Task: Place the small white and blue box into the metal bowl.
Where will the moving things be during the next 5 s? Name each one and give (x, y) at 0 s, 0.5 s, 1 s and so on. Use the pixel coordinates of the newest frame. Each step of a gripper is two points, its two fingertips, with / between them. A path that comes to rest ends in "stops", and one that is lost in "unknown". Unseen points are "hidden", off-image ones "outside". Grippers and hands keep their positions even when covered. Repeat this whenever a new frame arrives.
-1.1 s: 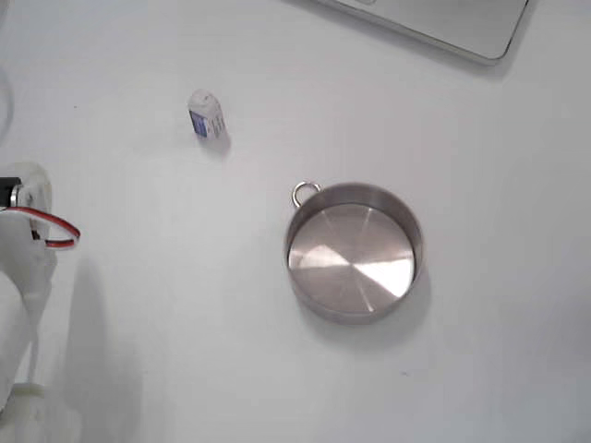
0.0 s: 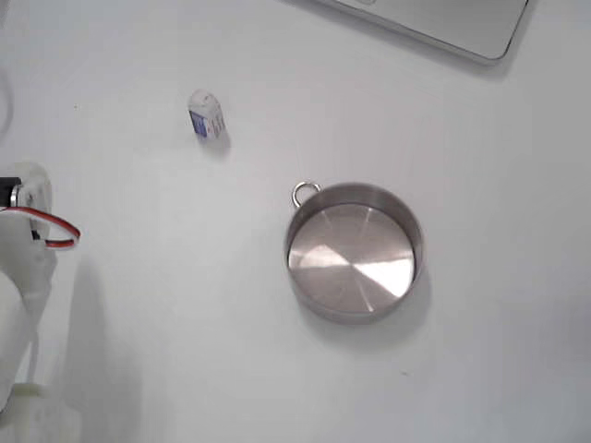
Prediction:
white robot gripper: (26, 172)/(35, 172) (26, 172)/(35, 172) (26, 172)/(35, 172) (26, 172)/(35, 172) (71, 138)/(80, 139) (112, 112)/(120, 113) (135, 107)/(154, 112) (147, 95)/(212, 109) (159, 138)/(221, 152) (168, 133)/(227, 145) (175, 118)/(242, 131)

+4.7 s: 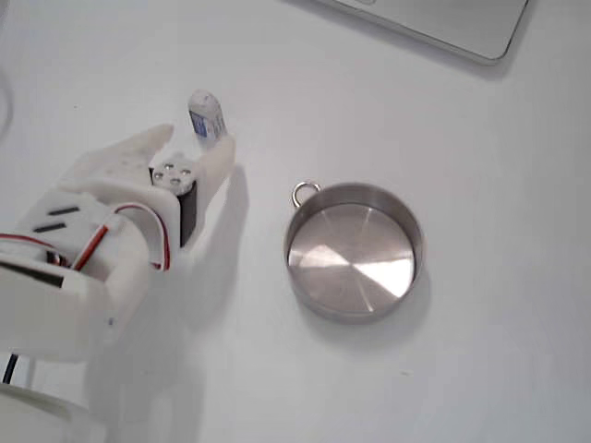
small white and blue box: (206, 114) (206, 114) (206, 114) (200, 114) (197, 115) (228, 135) (280, 178) (333, 222) (354, 239) stops
white robot gripper: (171, 126)/(231, 137) (177, 112)/(249, 127) (184, 103)/(253, 118) (185, 97)/(239, 109) (188, 97)/(222, 104) (219, 101)/(253, 112) (267, 112)/(302, 129) (315, 124)/(352, 146) (271, 75)/(292, 86) (155, 22)/(165, 23) (51, 26)/(62, 26)

